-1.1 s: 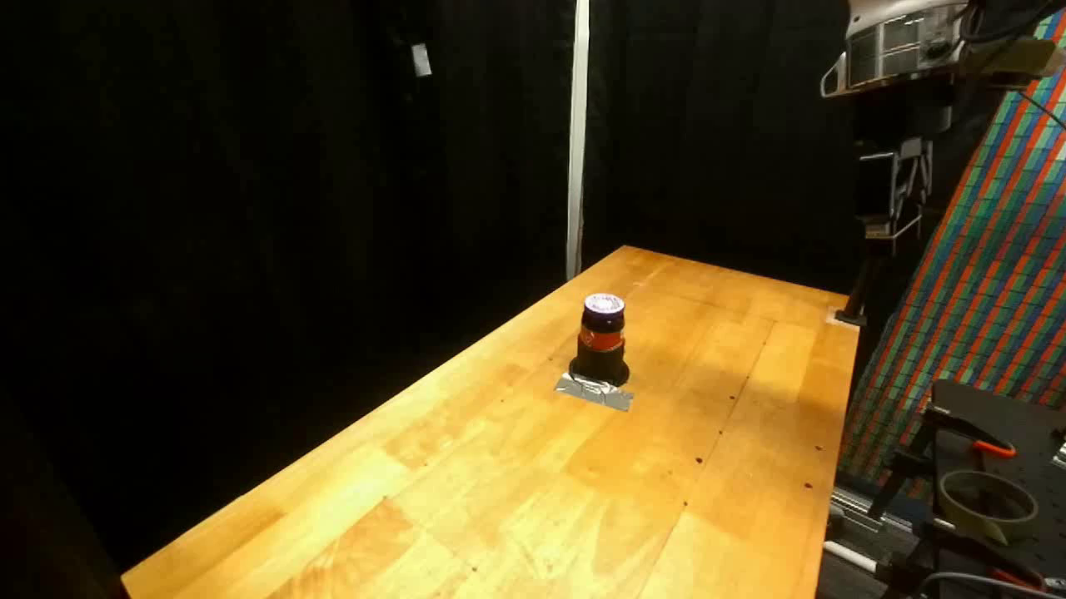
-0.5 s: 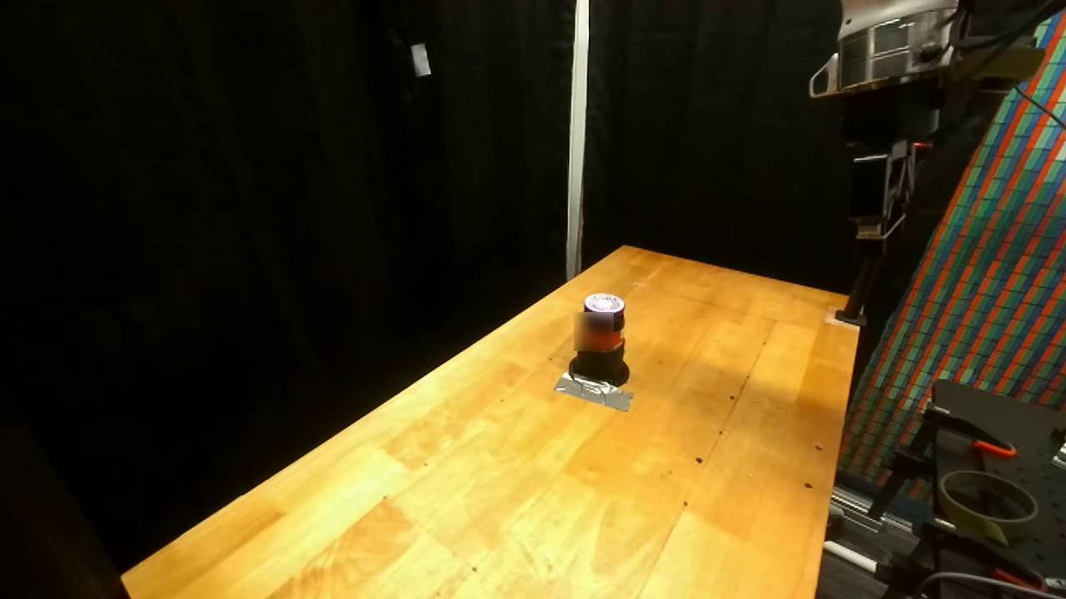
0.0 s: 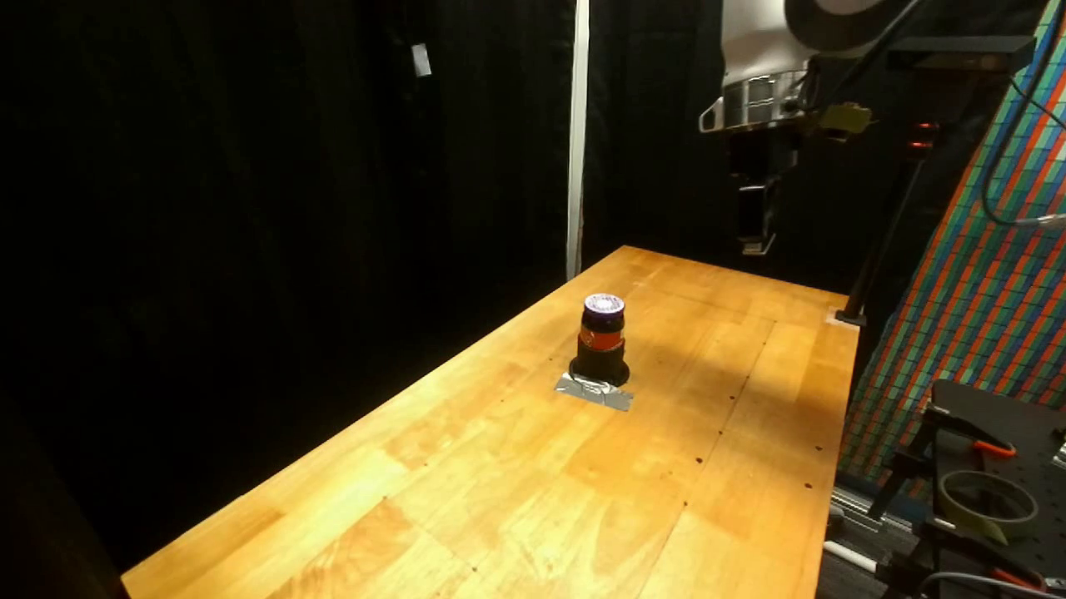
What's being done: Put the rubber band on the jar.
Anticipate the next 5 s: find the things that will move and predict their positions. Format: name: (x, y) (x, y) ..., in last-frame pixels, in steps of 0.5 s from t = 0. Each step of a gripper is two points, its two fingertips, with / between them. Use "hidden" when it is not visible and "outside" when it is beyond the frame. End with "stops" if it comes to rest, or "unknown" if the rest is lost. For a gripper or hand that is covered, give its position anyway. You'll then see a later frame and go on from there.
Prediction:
thin tan rubber band: (760, 245) (654, 280) (593, 291) (590, 301) (598, 307) (612, 311) (620, 319) (610, 321) (614, 320) (625, 309) (635, 310)
gripper: (764, 252)/(754, 269) (665, 284)/(649, 301) (605, 291)/(587, 309) (601, 298)/(584, 318) (614, 310)/(600, 329) (627, 309)/(615, 329) (640, 316)/(628, 338) (627, 323)/(619, 340) (637, 331)/(635, 336) (663, 303)/(662, 308) (690, 306)/(689, 311)

